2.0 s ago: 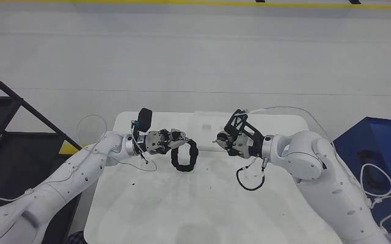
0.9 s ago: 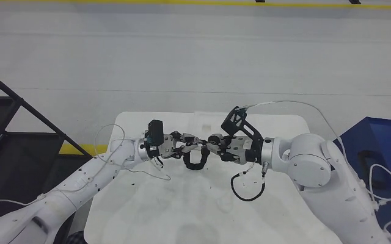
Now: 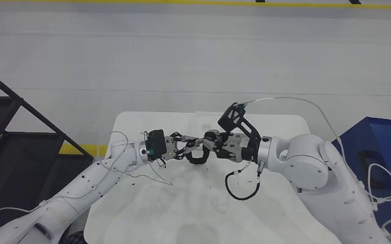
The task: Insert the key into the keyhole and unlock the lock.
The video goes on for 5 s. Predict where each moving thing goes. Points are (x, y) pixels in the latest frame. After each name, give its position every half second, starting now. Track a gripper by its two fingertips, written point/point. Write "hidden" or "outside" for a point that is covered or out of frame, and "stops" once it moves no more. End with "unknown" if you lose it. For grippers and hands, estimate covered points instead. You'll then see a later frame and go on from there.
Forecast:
robot's right gripper: (202, 141)/(202, 141) (205, 140)/(206, 140) (206, 141)/(206, 141) (206, 141)/(206, 140) (206, 138)/(206, 138) (204, 136)/(205, 136) (200, 134)/(200, 134) (202, 130)/(202, 130) stops

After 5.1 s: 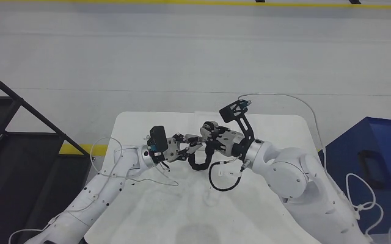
black chain lock: (201, 154) (201, 154) (206, 156) (215, 158) (219, 156) (219, 157) (221, 160) (219, 159) (218, 159) stops
small key: (204, 135) (208, 135) (211, 136) (215, 143) (219, 144) (218, 145) (220, 146) (219, 145) (219, 143) (219, 142) (219, 140)
robot's left gripper: (202, 139)/(202, 141) (202, 139)/(202, 141) (204, 141)/(205, 142) (216, 145)/(217, 147) (218, 141)/(218, 143) (220, 144)/(220, 146) (221, 147)/(221, 149) (219, 145)/(220, 147) stops
robot's right gripper: (200, 129)/(200, 129) (202, 132)/(203, 132) (213, 122)/(214, 122) (206, 135)/(206, 135) (215, 137)/(216, 137) (213, 137)/(214, 137) (215, 136)/(216, 136) (215, 137)/(216, 136) (214, 136)/(215, 136) (213, 139)/(213, 139) (206, 144)/(225, 131)

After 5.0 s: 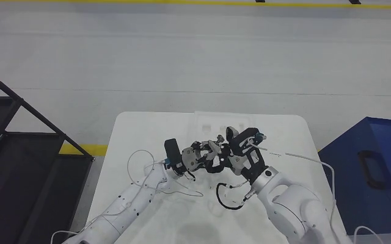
black chain lock: (216, 158) (213, 157) (210, 157) (208, 158) (205, 159) (204, 160) (204, 161) (203, 163) (207, 165) (217, 173) (211, 176)
small key: (219, 140) (220, 139) (220, 140) (220, 141) (219, 142) (220, 144) (220, 147) (220, 149) (220, 149) (218, 152) (216, 163)
robot's left gripper: (219, 143)/(220, 145) (217, 143)/(218, 145) (213, 144)/(213, 146) (217, 141)/(217, 143) (218, 142)/(218, 144) (216, 144)/(216, 145) (216, 149)/(216, 151) (216, 151)/(216, 153) (217, 152)/(216, 154) (216, 152)/(216, 154) (210, 164)/(210, 166)
robot's right gripper: (206, 144)/(225, 131) (204, 174)/(228, 135) (215, 177)/(234, 138) (213, 182)/(227, 136) (210, 179)/(223, 135) (219, 177)/(226, 129) (222, 163)/(223, 137) (219, 152)/(220, 144) (218, 148)/(218, 147) (214, 153)/(217, 146) (215, 173)/(236, 132)

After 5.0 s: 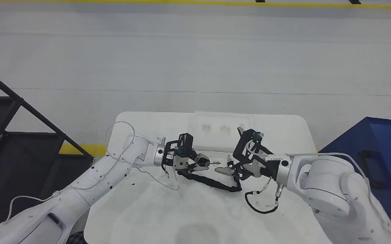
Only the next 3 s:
black chain lock: (211, 176) (209, 181) (209, 183) stops
small key: (216, 163) (218, 180) (218, 184) stops
robot's left gripper: (210, 164)/(210, 166) (216, 173)/(214, 187) (201, 125)/(202, 161) (185, 84)/(190, 122) (187, 74)/(191, 113) (187, 74)/(191, 113) unknown
robot's right gripper: (215, 173)/(236, 132) (215, 175)/(235, 134) (218, 166)/(232, 128) (222, 143)/(233, 103) (225, 133)/(236, 92) (225, 133)/(236, 92) unknown

